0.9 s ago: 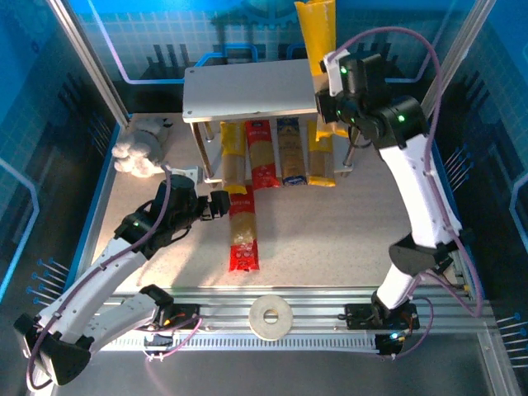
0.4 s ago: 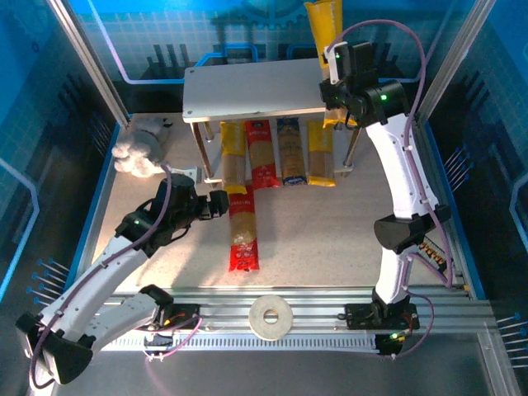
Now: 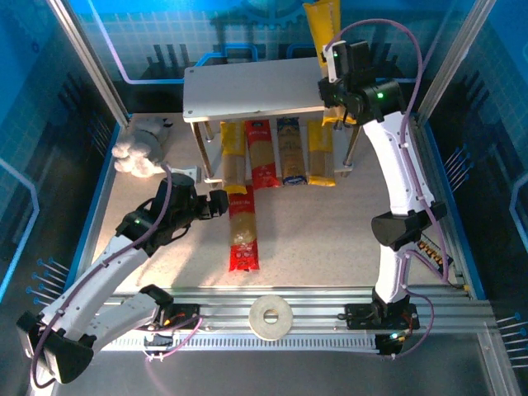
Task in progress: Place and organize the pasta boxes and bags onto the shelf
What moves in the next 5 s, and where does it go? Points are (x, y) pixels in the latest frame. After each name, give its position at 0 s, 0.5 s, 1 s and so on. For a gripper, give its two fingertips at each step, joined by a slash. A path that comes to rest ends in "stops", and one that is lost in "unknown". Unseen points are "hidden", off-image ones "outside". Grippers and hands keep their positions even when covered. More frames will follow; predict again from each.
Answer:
yellow spaghetti bag: (330, 62) (323, 78) stops
red spaghetti bag: (243, 228) (243, 228) (243, 228) (243, 228) (243, 228) (243, 227) (245, 226) (233, 242) (246, 181) (259, 121) (271, 60)
robot's left gripper: (197, 199)/(223, 197) (194, 198)/(221, 195) (193, 201)/(221, 198) (211, 224)/(237, 223) (226, 236)/(252, 235) (229, 236)/(254, 234) (239, 236)/(248, 236) (228, 250)/(234, 250) (234, 210)/(240, 211) (273, 122)/(281, 124) (265, 82)/(273, 82)
robot's right gripper: (328, 87)/(336, 85) (319, 84)/(334, 81) (307, 87)/(340, 81) (332, 75)/(371, 68) (303, 136)/(336, 120) (299, 160)/(330, 143) (299, 163)/(329, 146) (307, 158)/(340, 143) (349, 140)/(389, 135) (339, 141)/(376, 136) (334, 141)/(371, 135)

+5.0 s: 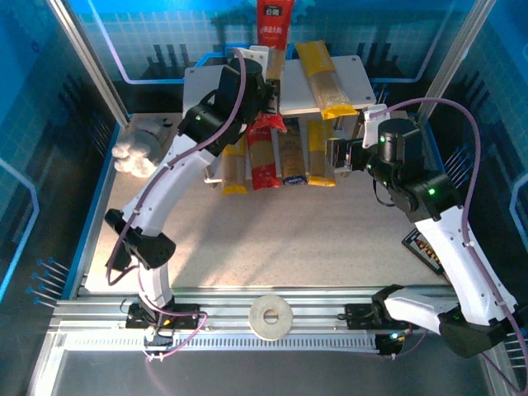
red spaghetti bag: (271, 60) (277, 76) (280, 86) stops
robot's left gripper: (265, 82)/(273, 83) (268, 83)/(278, 83) (265, 78)/(280, 76) (252, 77)/(259, 77) (245, 102)/(250, 102) (256, 115)/(261, 116) (259, 116)/(268, 117) (204, 145)/(223, 148) (165, 191)/(198, 188) (166, 194)/(195, 192) (170, 188)/(199, 187)
robot's right gripper: (334, 141)/(371, 135) (334, 141)/(370, 136) (337, 142)/(374, 136) (337, 142)/(374, 137) (337, 142)/(374, 137) (339, 143)/(376, 138) (339, 143)/(376, 138) (349, 156)/(387, 154) (365, 194)/(396, 202) (360, 188)/(390, 195) (356, 188)/(386, 191)

